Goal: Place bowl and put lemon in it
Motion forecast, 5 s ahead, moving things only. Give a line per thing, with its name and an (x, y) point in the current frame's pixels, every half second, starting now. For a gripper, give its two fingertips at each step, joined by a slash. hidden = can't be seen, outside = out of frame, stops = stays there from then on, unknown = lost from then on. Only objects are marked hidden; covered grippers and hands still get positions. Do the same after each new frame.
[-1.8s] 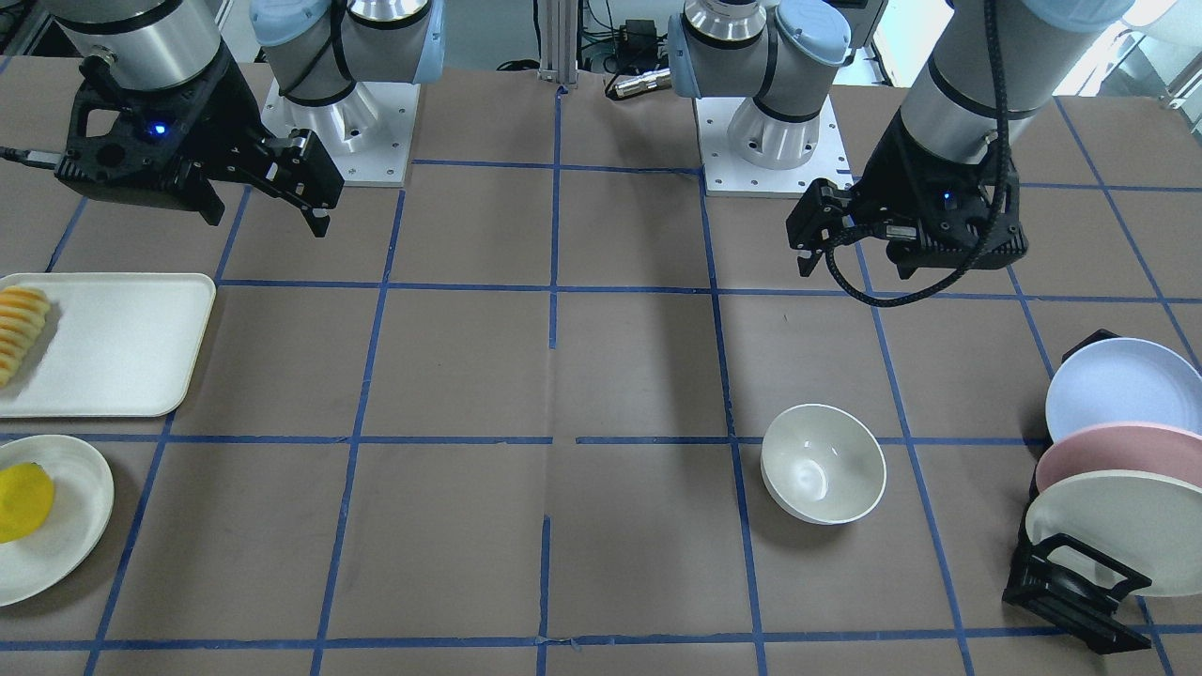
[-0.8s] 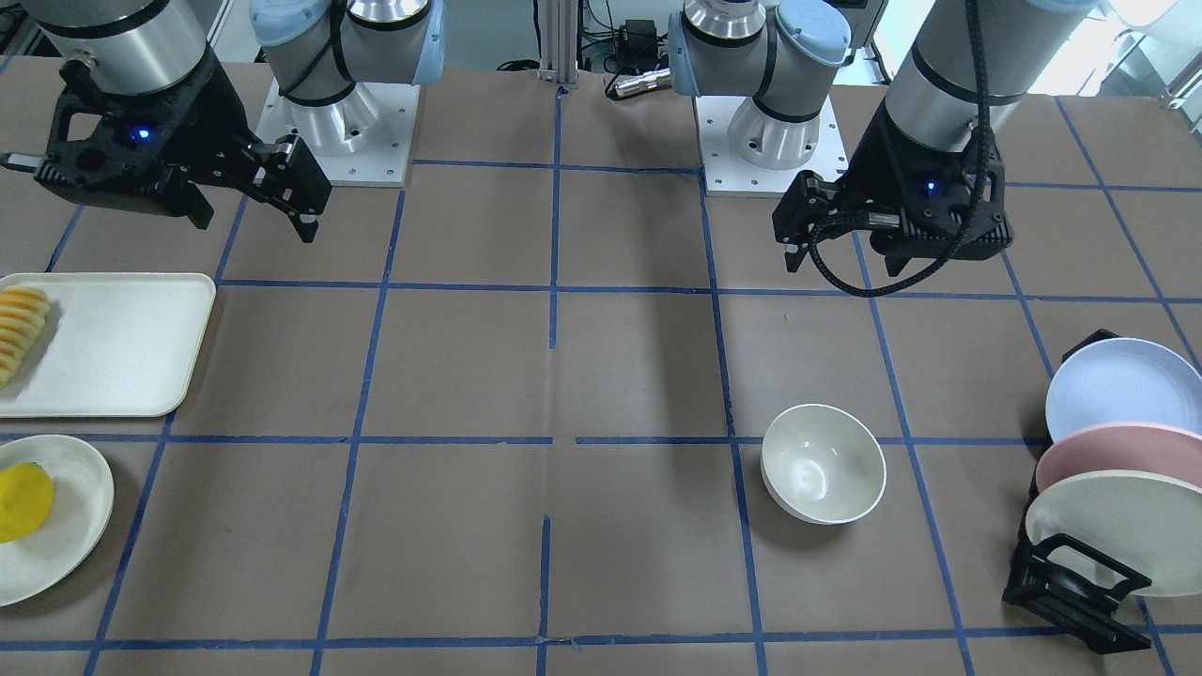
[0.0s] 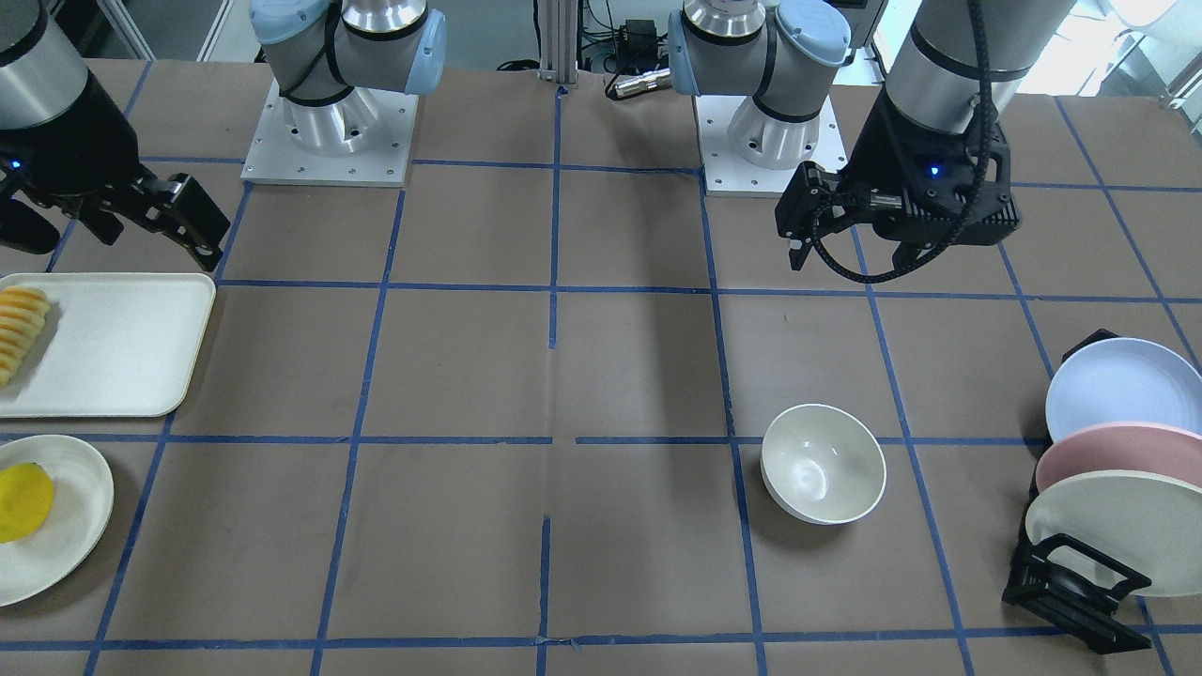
white bowl: (823, 464) (823, 464) (823, 464) (823, 464) (823, 464) (823, 464) (823, 464) (823, 464) (823, 464) (819, 473) (804, 480)
yellow lemon: (19, 501) (19, 501) (19, 501) (19, 501) (19, 501) (19, 501) (19, 501) (19, 499) (20, 467) (49, 439) (95, 417)
robot's left gripper: (891, 269)/(797, 266) (881, 277)/(788, 273) (889, 275)/(796, 271) (886, 278)/(793, 273) (886, 279)/(794, 275) (888, 281)/(796, 277) (892, 320)/(804, 312) (949, 427)/(871, 419) (927, 481)/(860, 473) (884, 495)/(858, 492) (857, 491)/(857, 491)
robot's right gripper: (211, 269)/(118, 245) (131, 324)/(32, 306) (38, 375)/outside outside (20, 478)/outside (50, 492)/outside (59, 499)/outside (51, 498)/outside (46, 462)/outside (85, 425)/(30, 428) (137, 406)/(79, 408)

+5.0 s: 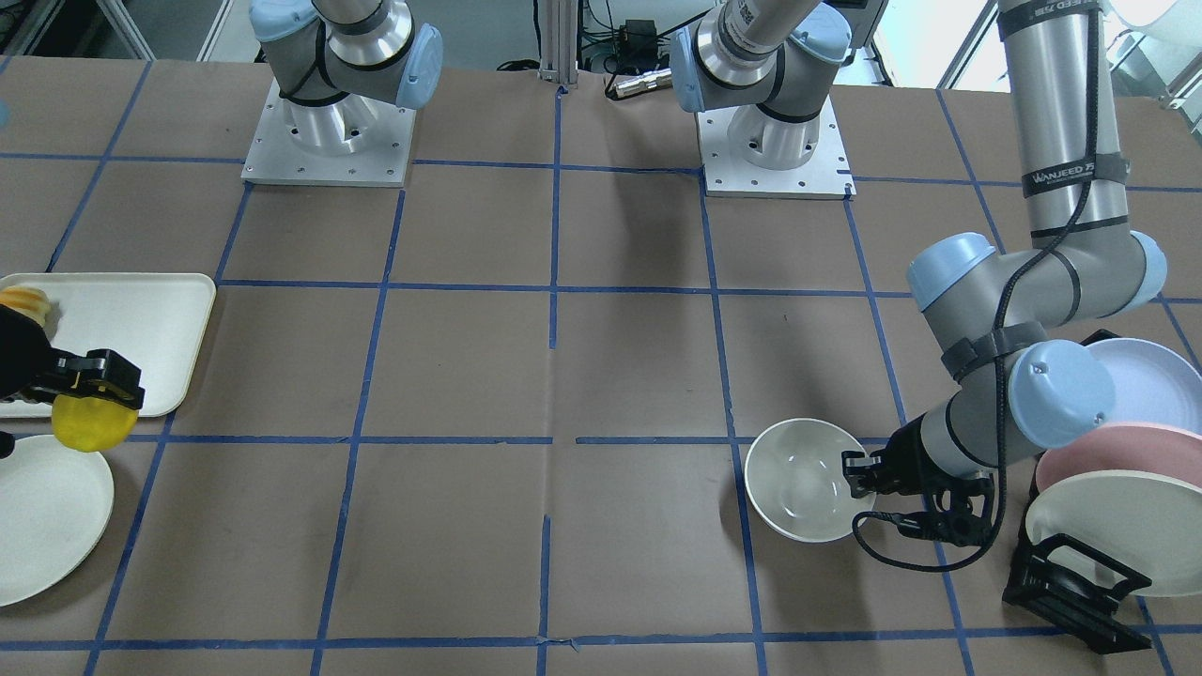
white bowl: (806, 481) (702, 462) (597, 443) (557, 441) stops
yellow lemon: (94, 417) (150, 406) (206, 395) (260, 391) (351, 403) (459, 422) (528, 432) (548, 434) stops
robot's left gripper: (857, 491)/(857, 491) (764, 474)/(764, 474) (650, 448)/(650, 448) (607, 445)/(607, 445) (634, 443)/(590, 440) (750, 411)/(672, 400) (826, 354)/(742, 342) (835, 339)/(748, 327) (837, 335)/(749, 323) (841, 325)/(753, 314) (849, 302)/(758, 290)
robot's right gripper: (136, 406)/(78, 408) (184, 391)/(124, 391) (240, 385)/(180, 382) (300, 381)/(241, 375) (371, 404)/(315, 398) (483, 419)/(429, 414) (563, 427)/(514, 425) (581, 427)/(533, 425) (581, 429)/(532, 427) (584, 426)/(520, 423) (577, 423)/(501, 419)

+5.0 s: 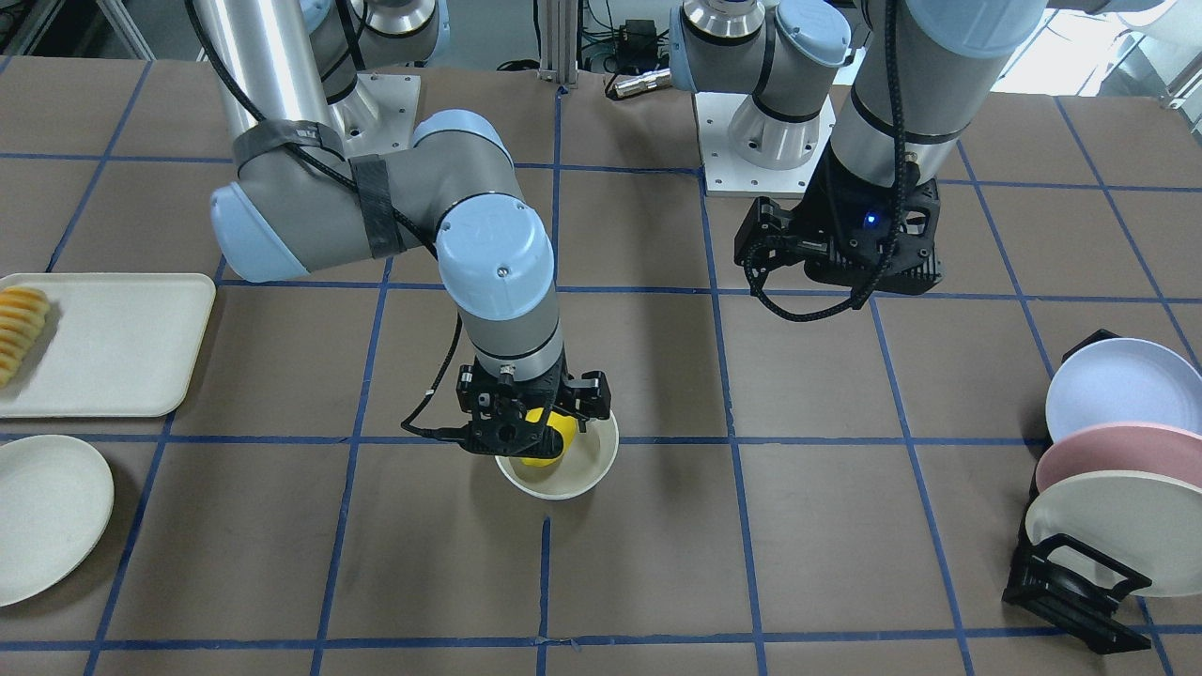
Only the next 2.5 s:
robot's left gripper: (849, 302)/(758, 291) (850, 291)/(757, 278) (837, 282)/(744, 270) (835, 292)/(743, 280) stops
robot's right gripper: (578, 424)/(502, 419) (475, 357)/(387, 353) (345, 262)/(250, 253) (325, 245)/(232, 235) stops

